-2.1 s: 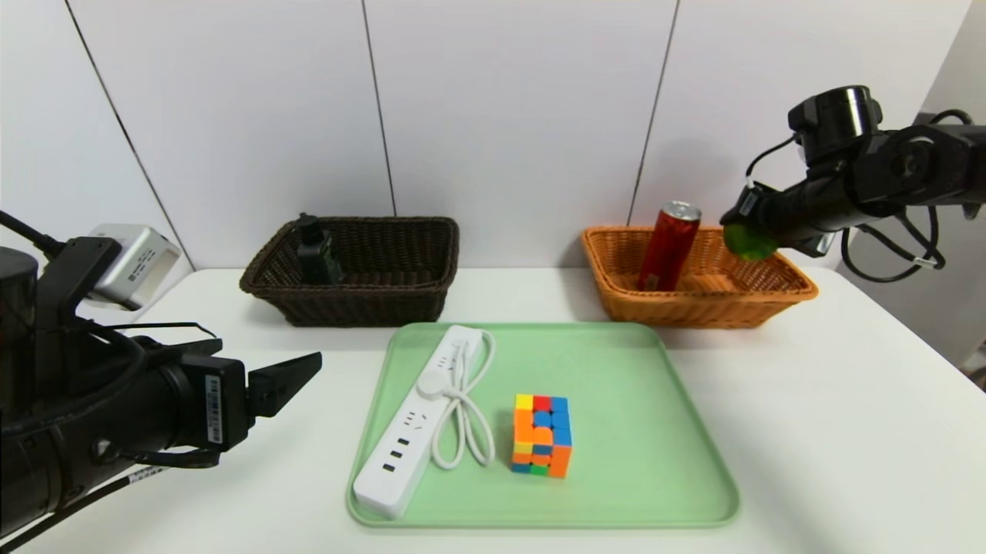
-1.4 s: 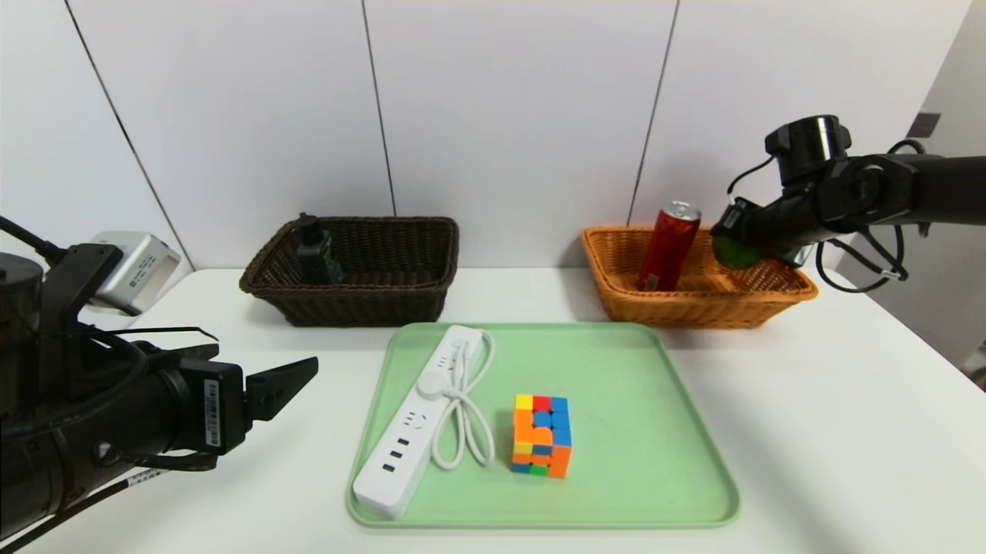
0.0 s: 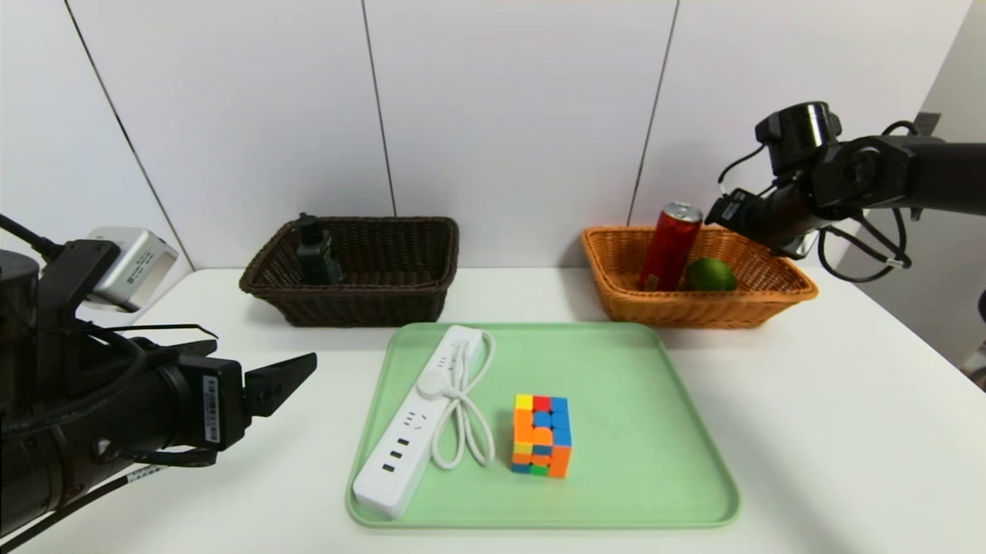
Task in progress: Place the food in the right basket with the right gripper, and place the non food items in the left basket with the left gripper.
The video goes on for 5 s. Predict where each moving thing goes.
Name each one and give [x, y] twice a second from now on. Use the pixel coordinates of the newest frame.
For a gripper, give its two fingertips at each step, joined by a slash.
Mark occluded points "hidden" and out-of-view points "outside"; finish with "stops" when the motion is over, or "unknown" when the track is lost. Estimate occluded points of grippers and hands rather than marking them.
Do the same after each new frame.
robot's left gripper: [209, 346]/[308, 356] [205, 323]/[307, 332] [193, 331]/[297, 344] [169, 344]/[277, 360] [173, 319]/[285, 338] [272, 322]/[380, 344] [359, 340]/[466, 370] [453, 375]/[561, 409] [489, 388]/[594, 421] [506, 407]/[611, 433] [493, 398]/[588, 418]
robot's right gripper: [722, 216]/[784, 243] [736, 144]/[813, 171] [768, 122]/[869, 146] [796, 121]/[898, 123] [812, 231]/[920, 216] [866, 282]/[981, 266] [903, 311]/outside [858, 339]/[959, 326] [852, 360]/[951, 349] [852, 367]/[952, 357] [852, 368]/[952, 358]

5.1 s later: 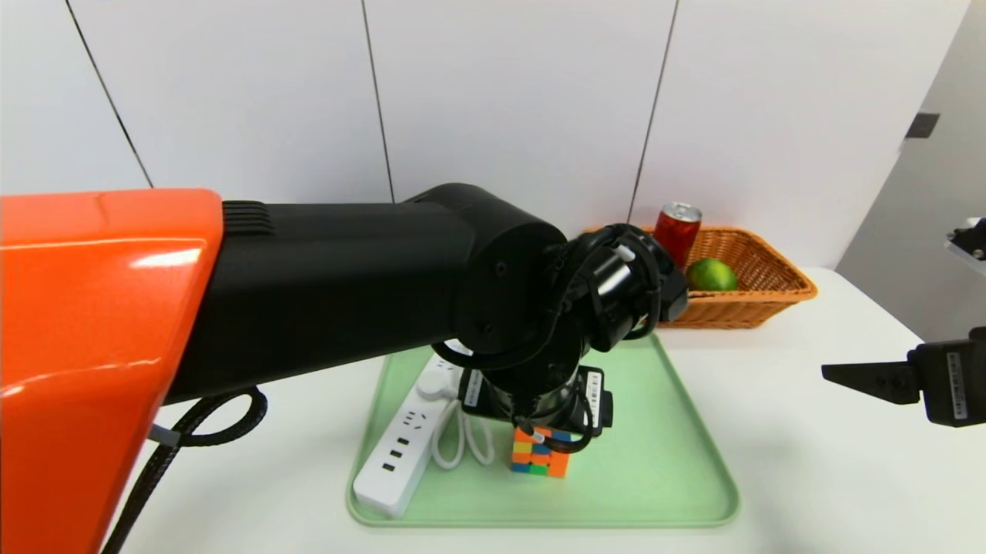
Rubik's cube: [541, 435] [541, 435] [541, 435] [541, 435] [533, 435] [518, 394] [500, 305] [434, 235] [375, 216] [378, 253] [379, 280]
robot's left gripper: [491, 396]/[584, 415] [493, 401]/[582, 418] [490, 408]/[575, 424] [489, 414]/[572, 431] [499, 418]/[560, 432] [508, 412]/[557, 422] [524, 326]/[577, 331] [410, 196]/[461, 195] [356, 197]/[400, 194] [359, 232]/[396, 231] [368, 263]/[402, 263]

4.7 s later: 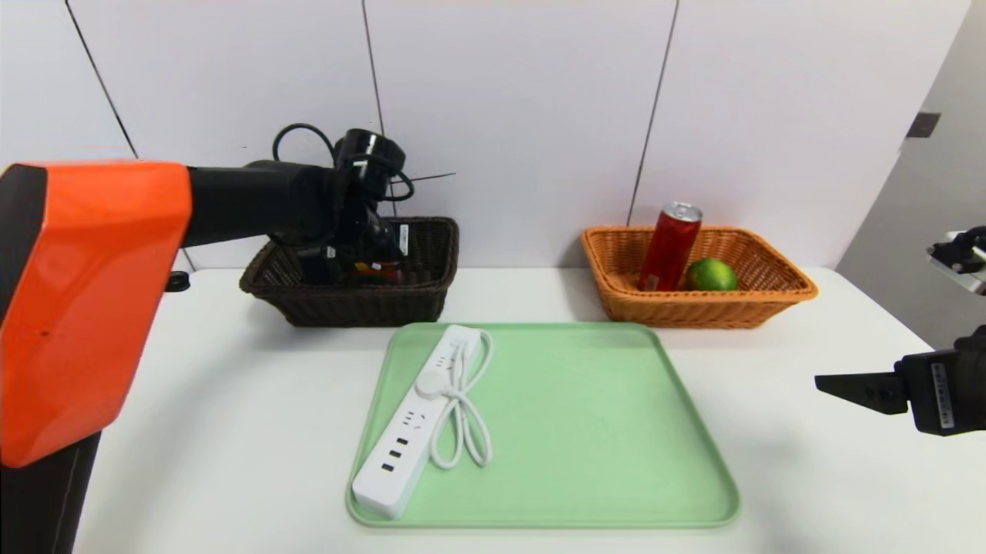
robot's left gripper: [363, 246]/[398, 245] [369, 267]/[403, 267] [365, 265]/[410, 264] [347, 222]/[406, 226] [339, 174]/[415, 182] [372, 270]/[463, 257] [400, 356]/[500, 344] [417, 441]/[522, 431] [449, 430]/[544, 412] [456, 430]/[544, 412] [458, 425]/[543, 410]

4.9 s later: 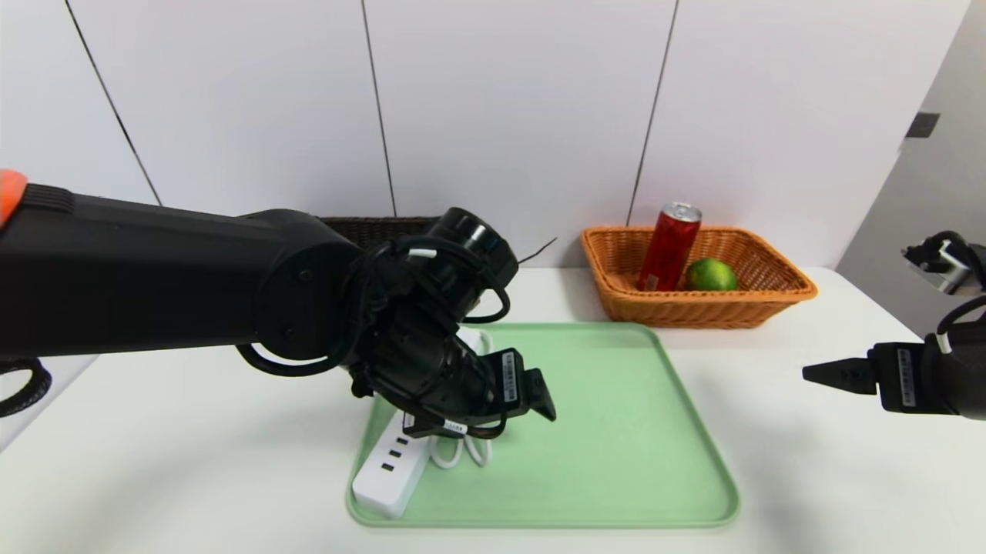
robot's left gripper: [461, 427]/[547, 410] [449, 425]/[535, 413] [457, 431]/[545, 424] [457, 429]/[547, 427] [454, 424]/[541, 424] [458, 427]/[545, 429] [456, 426]/[543, 430] [454, 427]/[540, 432] stops

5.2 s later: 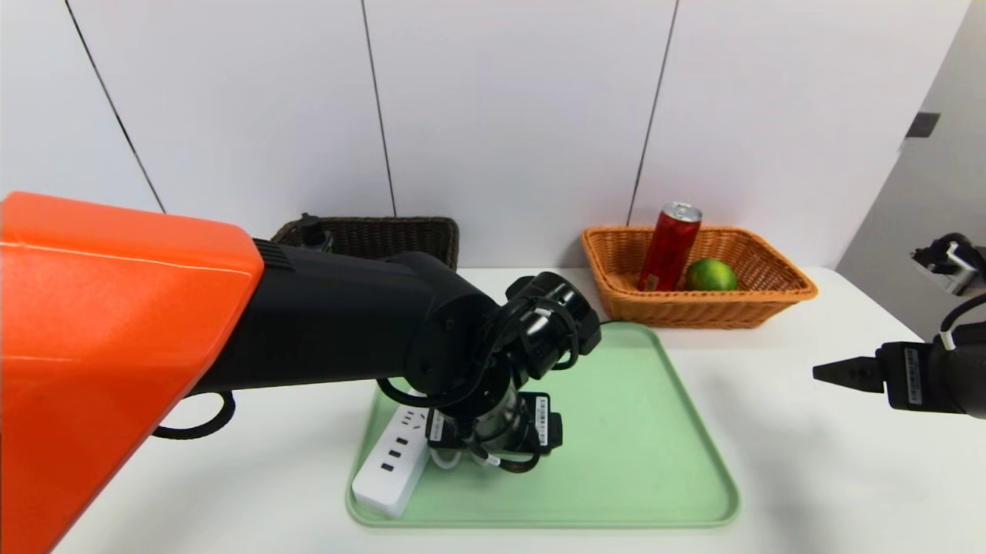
white power strip: [425, 420] [425, 420] [435, 420] [449, 410] [451, 408] [471, 404] [493, 400] [507, 340] [509, 259] [434, 218] [355, 190]
robot's left gripper: [457, 432]/[542, 438] [458, 433]/[542, 439] [474, 434]/[527, 438] [499, 436]/[504, 436] [498, 433]/[502, 434] [503, 404]/[507, 404] [522, 371]/[527, 370] [541, 319]/[546, 318] [533, 214]/[539, 212] [418, 161]/[423, 161] [330, 150]/[334, 151]

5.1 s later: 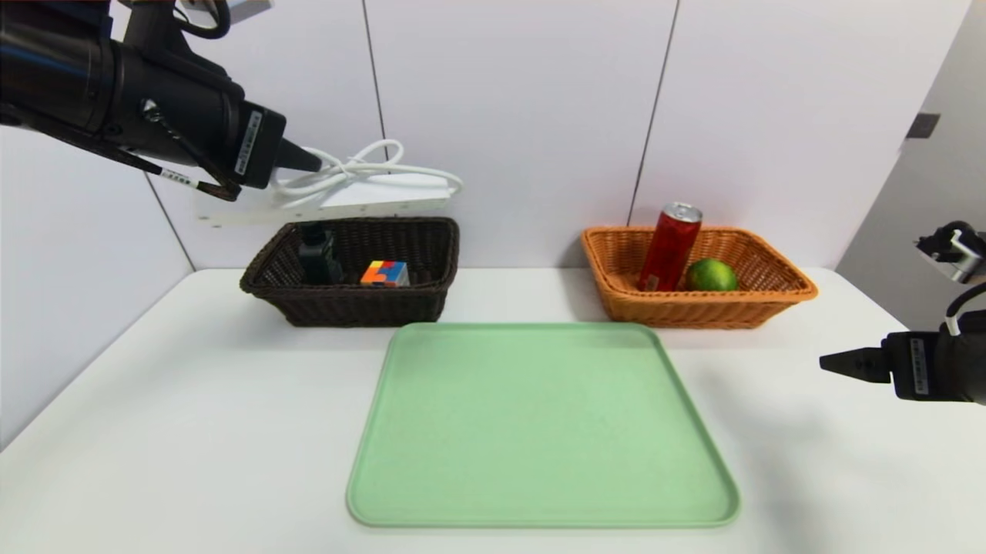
white power strip: [333, 188] [322, 200] [330, 203] [356, 219] [366, 238] [368, 247] [361, 258] stops
robot's left gripper: [312, 157]/[316, 159] [276, 166]/[278, 168] [294, 171]/[296, 174] [320, 191]/[323, 194] [342, 210]/[344, 212] [350, 220]/[351, 223] [345, 208]/[361, 228] [330, 155]/[364, 191] [272, 112]/[337, 136] [151, 195]/[253, 191] outside/[56, 346]
robot's right gripper: [849, 361]/[951, 363] [862, 351]/[969, 349] [862, 349]/[970, 345] [858, 348]/[966, 344] [857, 348]/[965, 345] [856, 343]/[964, 339] [855, 343]/[962, 340] [854, 340]/[961, 337] [839, 309]/[941, 305] [809, 173]/[895, 167] [875, 192]/[975, 176]

